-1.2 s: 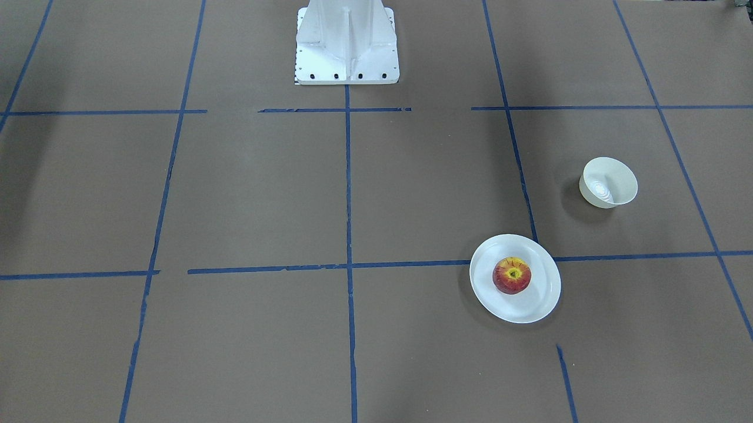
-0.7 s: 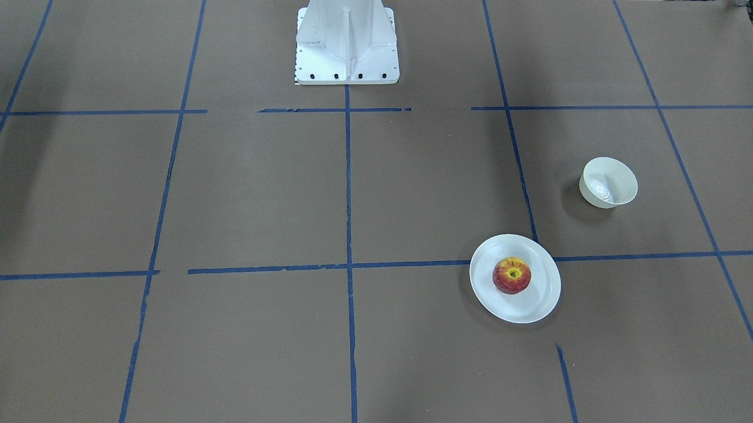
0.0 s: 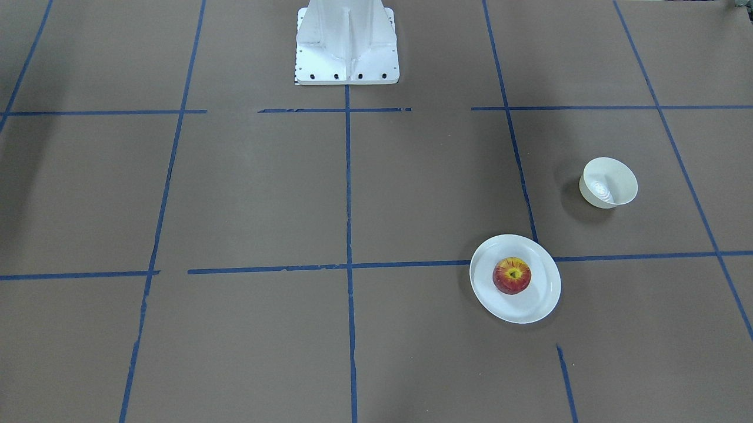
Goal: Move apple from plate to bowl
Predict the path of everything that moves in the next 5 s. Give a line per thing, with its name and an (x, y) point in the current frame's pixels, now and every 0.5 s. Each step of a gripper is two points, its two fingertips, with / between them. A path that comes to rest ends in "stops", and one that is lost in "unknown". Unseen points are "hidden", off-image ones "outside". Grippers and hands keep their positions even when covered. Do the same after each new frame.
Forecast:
red apple: (512, 275) (512, 275) (512, 275) (512, 275) (512, 275) (512, 275) (512, 275) (512, 275) (543, 247) (576, 216) (605, 190)
robot's left gripper: outside (698, 199)/(648, 196) (588, 234)/(541, 236) (558, 263)/(513, 268) (539, 261)/(496, 267) (534, 271)/(493, 277) (534, 279)/(493, 285) (529, 277)/(489, 282) (527, 280)/(495, 284) (555, 251)/(522, 252) (627, 185)/(591, 184)

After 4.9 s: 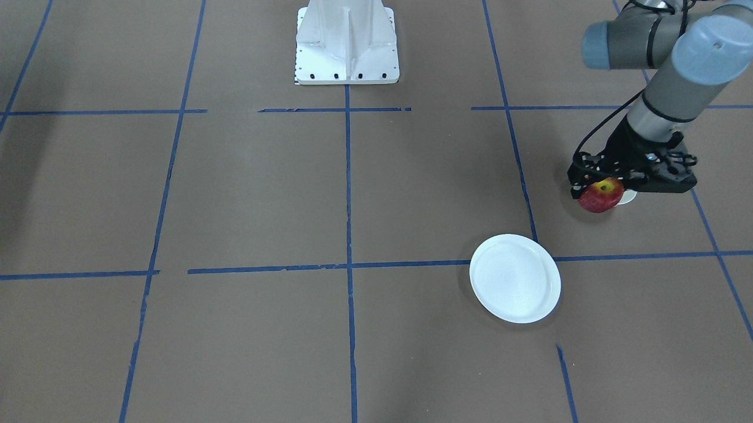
red apple: (601, 193) (619, 182) (634, 172) (619, 179) (611, 184) stops
robot's left gripper: (611, 198)/(575, 197) (654, 165)/(621, 164) (639, 179)/(610, 180) (622, 185)/(593, 186) (622, 185)/(592, 186) (623, 179)/(586, 178) (682, 177)/(640, 172) outside/(733, 149) outside outside outside

